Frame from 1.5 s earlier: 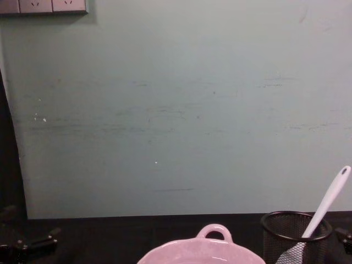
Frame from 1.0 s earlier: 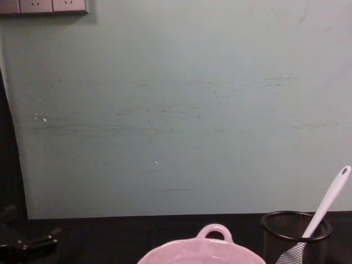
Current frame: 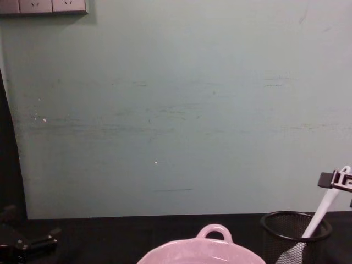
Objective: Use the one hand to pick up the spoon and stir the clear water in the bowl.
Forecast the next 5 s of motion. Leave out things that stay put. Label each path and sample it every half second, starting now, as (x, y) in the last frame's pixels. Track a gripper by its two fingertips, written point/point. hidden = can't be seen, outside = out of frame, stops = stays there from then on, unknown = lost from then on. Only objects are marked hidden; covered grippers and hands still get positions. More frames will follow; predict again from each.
white silicone spatula: (312, 227) (312, 227) (312, 227) (311, 225) (318, 207) (294, 189) (246, 177) (209, 213) (202, 230) (209, 213) (200, 232)
robot's right gripper: (322, 180)/outside (304, 178)/(335, 196) (307, 179)/(333, 195) (316, 184)/(327, 191) (321, 180)/(326, 182) (327, 98)/(332, 98) (251, 85)/(254, 85) (222, 187)/(226, 185) (176, 197)/(181, 194) (202, 173)/(207, 171) (192, 194)/(197, 191)

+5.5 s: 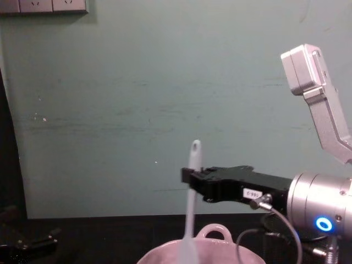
white silicone spatula: (190, 212) (219, 218) (179, 225) (205, 217) (204, 231) (178, 221) (183, 214) (188, 207) (190, 205) (187, 210) (183, 215)
robot's right gripper: (185, 174)/(190, 172) (213, 178)/(217, 176) (158, 193)/(163, 191) (205, 176)/(211, 174) (190, 201)/(195, 199) (175, 178)/(180, 176) (215, 173)/(220, 171) (171, 181)/(177, 178) (205, 165)/(210, 163) (193, 193)/(198, 190) (176, 179)/(182, 176)

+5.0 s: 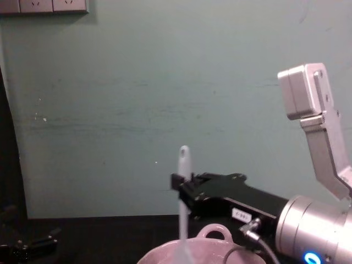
white silicone spatula: (183, 215) (227, 213) (173, 233) (171, 234) (168, 235) (172, 228) (206, 215) (198, 235) (202, 231) (206, 228) (180, 225)
robot's right gripper: (176, 179)/(182, 176) (218, 177)/(223, 175) (166, 194)/(171, 192) (195, 173)/(200, 171) (200, 191)/(205, 189) (157, 191)/(162, 188) (207, 175)/(212, 173) (176, 196)/(182, 193) (189, 176)/(194, 174) (200, 187)/(206, 185) (171, 189)/(176, 187)

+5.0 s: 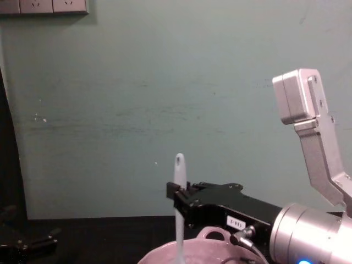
white silicone spatula: (180, 225) (223, 192) (265, 160) (295, 153) (306, 186) (309, 211) (307, 221) stops
robot's right gripper: (171, 189)/(176, 187) (212, 176)/(217, 174) (248, 115)/(253, 115) (321, 102)/(325, 105) (326, 140)/(330, 143) (316, 171)/(320, 174) (314, 179)/(317, 182) (307, 175)/(319, 183) (302, 171)/(327, 183) (324, 186)/outside outside

